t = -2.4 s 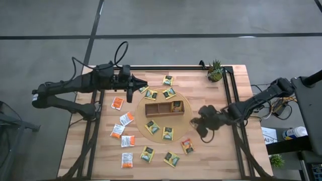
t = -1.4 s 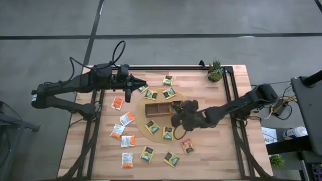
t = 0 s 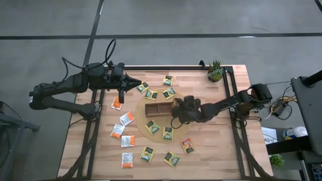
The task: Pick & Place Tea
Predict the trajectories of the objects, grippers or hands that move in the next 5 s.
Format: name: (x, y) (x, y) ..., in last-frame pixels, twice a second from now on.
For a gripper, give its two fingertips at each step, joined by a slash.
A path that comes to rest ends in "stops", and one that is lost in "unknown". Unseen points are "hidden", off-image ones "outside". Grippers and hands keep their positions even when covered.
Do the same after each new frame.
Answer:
robot's right gripper: (178, 101)/(178, 101) (177, 101)/(177, 101) (176, 101)/(178, 101) (175, 102)/(179, 101) (174, 103)/(177, 102) (175, 107)/(177, 105) (176, 109)/(178, 107) (178, 107)/(180, 105) (182, 125)/(182, 125) (187, 140)/(187, 140) (192, 148)/(192, 148)

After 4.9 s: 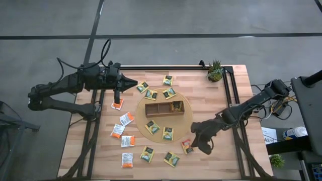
robot's right gripper: (191, 147)/(191, 147) (197, 150)/(195, 147) (196, 143)/(191, 137) (194, 143)/(186, 140) (194, 145)/(186, 143) (193, 144)/(184, 142) (193, 149)/(184, 147) (190, 148)/(183, 147) (187, 148)/(187, 148) (186, 148)/(186, 148) (188, 149)/(182, 147)

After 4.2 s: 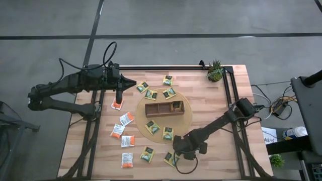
red and yellow tea packet: hidden hidden hidden hidden hidden hidden hidden hidden (172, 107) (172, 94) (174, 84)
robot's left gripper: (136, 82)/(137, 83) (136, 82)/(137, 83) (136, 82)/(137, 83) (136, 82)/(137, 82) (136, 81)/(136, 82) (136, 81)/(136, 82) (136, 80)/(136, 81) (138, 82)/(139, 82) (145, 82)/(145, 82) (154, 85)/(154, 86) (156, 85)/(155, 86)
robot's right gripper: (187, 148)/(187, 148) (185, 149)/(184, 149) (188, 150)/(180, 146) (186, 144)/(179, 139) (183, 146)/(176, 141) (183, 146)/(179, 142) (180, 144)/(180, 144) (176, 132)/(176, 132) (175, 104)/(175, 104) (175, 92)/(175, 92) (177, 82)/(177, 82)

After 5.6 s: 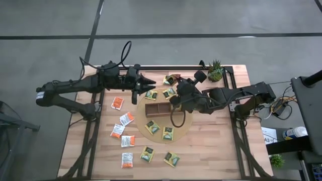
red and yellow tea packet: (173, 79) (173, 78) (171, 77) (170, 70) (167, 67) (165, 68) (165, 68) (165, 69) (166, 70) (174, 80) (177, 94)
robot's left gripper: (156, 82)/(156, 86) (156, 78)/(156, 87) (156, 78)/(156, 87) (156, 75)/(157, 84) (157, 69)/(160, 78) (162, 65)/(165, 73) (163, 68)/(164, 69) (163, 68)/(163, 68) (162, 69)/(162, 69) (173, 81)/(173, 81) (174, 92)/(174, 92)
robot's right gripper: (178, 77)/(178, 77) (178, 76)/(178, 76) (177, 75)/(178, 75) (174, 67)/(174, 67) (171, 65)/(171, 65) (169, 66)/(169, 66) (169, 67)/(169, 67) (169, 67)/(172, 64) (183, 71)/(189, 63) (190, 71)/(196, 63) (193, 73)/(199, 66)

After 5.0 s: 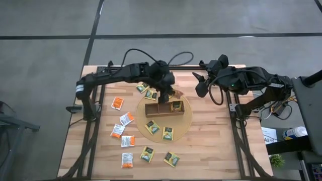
red and yellow tea packet: (177, 94) (177, 103) (178, 106) (177, 105) (178, 101) (181, 98) (182, 99) (181, 100) (183, 98) (186, 94) (190, 88)
robot's left gripper: (174, 92)/(174, 92) (176, 101)/(176, 101) (176, 104)/(176, 104) (174, 103)/(174, 103) (177, 96)/(177, 96) (179, 97)/(179, 97) (181, 98)/(181, 98) (181, 98)/(181, 98) (180, 94)/(180, 97) (180, 93)/(179, 99) (181, 83)/(180, 90)
robot's right gripper: (193, 73)/(199, 66) (198, 71)/(204, 64) (198, 71)/(204, 64) (196, 76)/(201, 69) (191, 95)/(195, 87) (185, 101)/(188, 93) (183, 104)/(185, 97) (185, 102)/(185, 101) (187, 101)/(187, 100) (190, 96)/(190, 96) (194, 90)/(194, 90)

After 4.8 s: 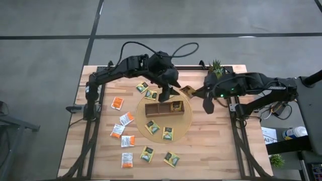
red and yellow tea packet: (188, 92) (193, 84) (191, 84) (190, 84) (190, 83) (190, 82) (188, 82) (184, 88) (179, 98) (177, 105) (177, 106)
robot's left gripper: (180, 88)/(179, 94) (183, 77)/(182, 84) (185, 75)/(184, 82) (185, 76)/(184, 82) (185, 78)/(184, 82) (185, 79)/(185, 79) (183, 78)/(183, 78) (179, 87)/(179, 87) (175, 97)/(175, 97) (175, 102)/(175, 102) (174, 104)/(174, 104)
robot's right gripper: (192, 94)/(192, 94) (196, 87)/(196, 87) (194, 86)/(194, 86) (192, 86)/(192, 86) (193, 85)/(193, 85) (193, 84)/(193, 84) (196, 83)/(197, 77) (207, 77)/(208, 69) (207, 76)/(208, 68) stops

